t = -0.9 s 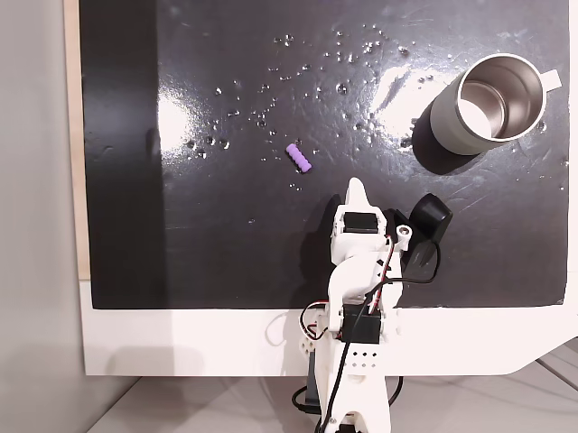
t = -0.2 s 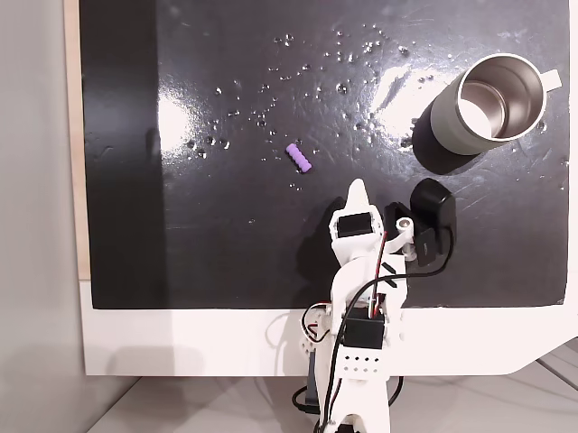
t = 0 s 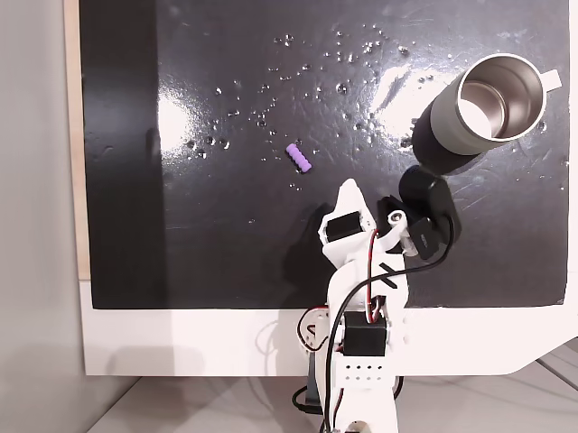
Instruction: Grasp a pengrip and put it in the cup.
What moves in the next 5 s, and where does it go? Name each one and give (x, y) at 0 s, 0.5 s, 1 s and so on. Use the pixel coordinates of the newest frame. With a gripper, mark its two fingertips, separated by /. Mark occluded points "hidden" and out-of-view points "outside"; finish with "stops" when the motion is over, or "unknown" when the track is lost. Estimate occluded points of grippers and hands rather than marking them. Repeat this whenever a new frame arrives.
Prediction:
purple pen grip: (299, 158) (299, 158) (299, 158) hidden hidden hidden hidden hidden hidden (484, 148) (569, 126)
gripper: (358, 190)/(358, 189) (353, 150)/(353, 149) (356, 117)/(356, 117) (354, 109)/(331, 111) (327, 134)/(283, 144) (319, 147)/(279, 155) (316, 161)/(304, 164) (317, 160)/(316, 160) (367, 163)/(366, 163) (492, 164)/(491, 163) (576, 115)/(576, 114)

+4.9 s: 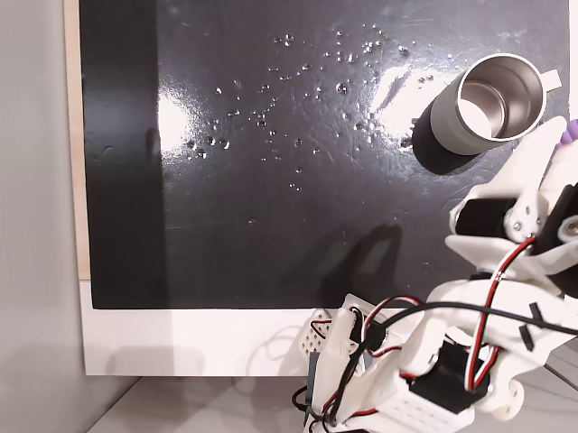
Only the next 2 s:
purple pen grip: (569, 133) (571, 97) (564, 71) (515, 85) (467, 99)
gripper: (568, 128)/(567, 127) (576, 73)/(576, 72) (565, 67)/(565, 67) (540, 86)/(540, 86) (545, 83)/(538, 33)

